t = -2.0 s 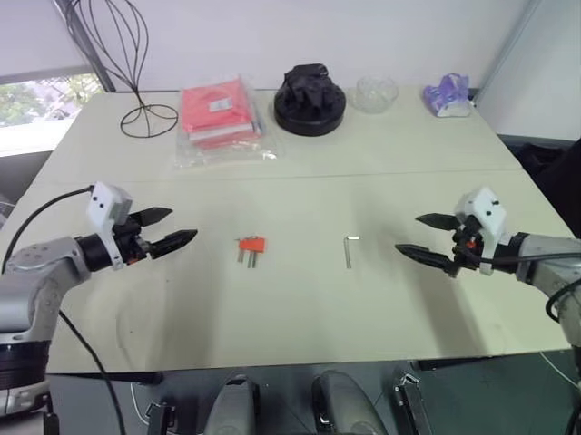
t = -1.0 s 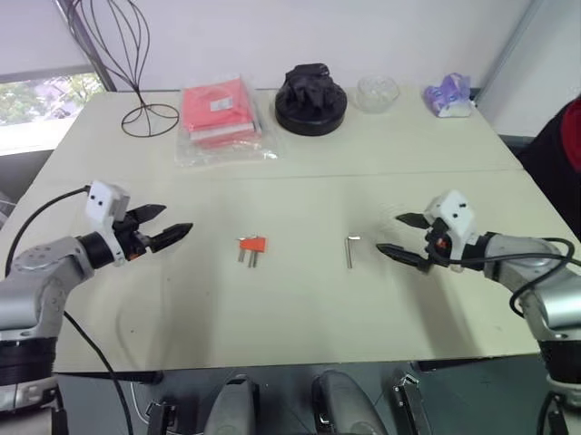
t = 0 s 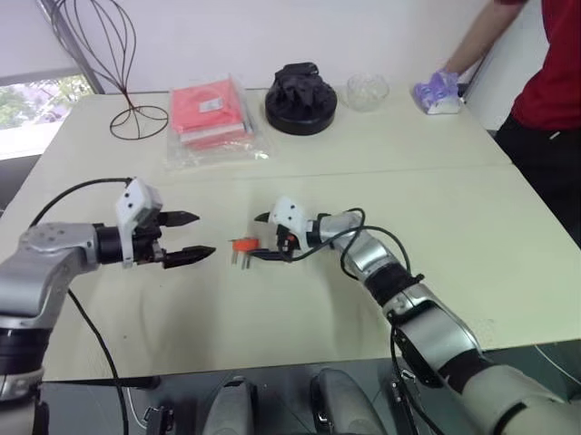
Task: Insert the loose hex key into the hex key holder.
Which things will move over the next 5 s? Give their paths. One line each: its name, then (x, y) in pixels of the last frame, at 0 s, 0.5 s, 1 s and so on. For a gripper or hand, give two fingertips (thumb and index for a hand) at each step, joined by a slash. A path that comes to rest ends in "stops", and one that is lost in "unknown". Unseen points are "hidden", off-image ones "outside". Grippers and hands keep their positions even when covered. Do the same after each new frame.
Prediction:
orange hex key holder: (244, 247) (243, 247) (242, 247) (240, 248) (239, 248) (240, 233) (259, 167) (266, 159) (266, 156) (265, 155) (251, 190)
white and pale yellow item: hidden hidden hidden hidden (557, 57) hidden hidden (568, 37) (559, 19) (552, 20) (553, 29)
left gripper: (200, 217)/(216, 249) (196, 221)/(216, 251) (198, 221)/(218, 250) (203, 224)/(223, 254) (202, 225)/(222, 254) (202, 216)/(223, 244) (217, 176)/(235, 196) (264, 149)/(276, 165) (269, 149)/(279, 156) (270, 150)/(279, 155) (257, 188)/(266, 193)
right gripper: (254, 219)/(245, 253) (248, 231)/(243, 254) (258, 228)/(253, 248) (252, 235)/(247, 255) (249, 231)/(241, 262) (249, 223)/(247, 240) (266, 153)/(271, 173) (272, 142)/(278, 164) (273, 139)/(277, 161) (279, 137)/(288, 181) (333, 167)/(315, 201)
hand on the left: outside outside outside (463, 108)/(452, 94) outside outside outside (562, 31)/(566, 50) (532, 14)/(532, 35) (519, 11)/(517, 36) (527, 12)/(522, 43)
hand on the right: outside outside outside outside outside outside outside outside (574, 20)/(568, 49) (561, 29)/(554, 50) (567, 34)/(557, 57)

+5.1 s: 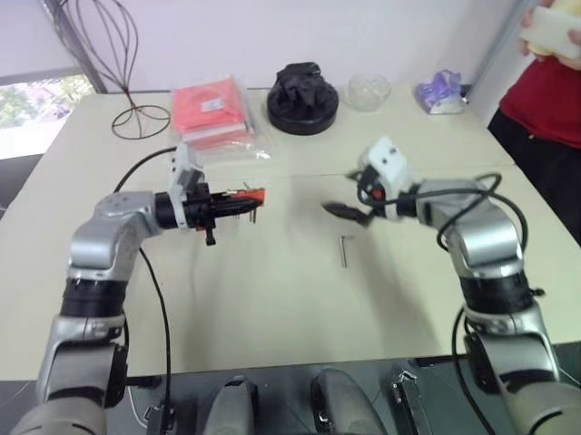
orange hex key holder: (248, 199) (250, 211) (249, 208) (253, 196) (265, 175) (271, 163) (273, 161) (274, 162) (275, 159) (276, 160) (274, 166)
silver hex key: (344, 249) (346, 249) (340, 248) (320, 211) (283, 126) (278, 115) (279, 114) (280, 114) (281, 112) (287, 110) (289, 119)
white and pale yellow item: (554, 31) (558, 29) (550, 26) (547, 23) (559, 25) (571, 38) hidden hidden hidden hidden hidden
left gripper: (254, 198)/(262, 203) (257, 209)/(265, 213) (255, 206)/(263, 211) (259, 193)/(268, 198) (272, 171)/(281, 176) (278, 159)/(287, 164) (280, 158)/(289, 162) (281, 158)/(290, 162) (282, 154)/(291, 159) (283, 154)/(292, 159) (281, 162)/(290, 167)
right gripper: (346, 175)/(321, 205) (351, 211)/(326, 244) (334, 219)/(318, 248) (307, 188)/(304, 202) (276, 107)/(271, 112) (272, 96)/(267, 100) (273, 95)/(268, 99) (274, 94)/(269, 99) (276, 92)/(271, 97) (282, 91)/(276, 96) (286, 102)/(280, 105)
hand on the left: (529, 13)/(524, 44) (542, 7)/(530, 37) (528, 8)/(517, 38) (522, 10)/(513, 39) (537, 11)/(528, 40) (560, 20)/(550, 45) outside outside outside outside outside
hand on the right: (569, 34)/(558, 58) (566, 45)/(557, 64) (548, 47)/(540, 61) (546, 46)/(538, 58) (569, 40)/(561, 57) (576, 43)/(568, 59) outside outside outside outside outside

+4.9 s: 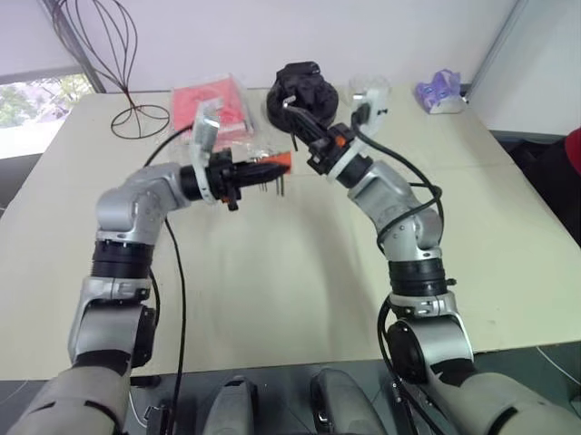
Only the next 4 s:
orange hex key holder: (273, 168) (276, 161) (276, 161) (275, 160) (274, 157) (272, 151) (258, 181) (247, 221) (245, 240)
silver hex key: (290, 122) (284, 106) (283, 113) (282, 114) (283, 121) (285, 139) (271, 179) (258, 222) (254, 240)
left gripper: (281, 163)/(290, 168) (283, 158)/(292, 162) (283, 157)/(292, 161) (282, 156)/(291, 160) (281, 153)/(290, 156) (279, 145)/(288, 148) (263, 177)/(271, 180) (250, 215)/(258, 218) (247, 230)/(255, 234)
right gripper: (288, 105)/(282, 109) (279, 88)/(273, 92) (280, 93)/(274, 97) (280, 94)/(274, 98) (281, 100)/(274, 104) (290, 112)/(276, 117) (317, 142)/(294, 160) (320, 151)/(295, 171) (317, 153)/(290, 172)

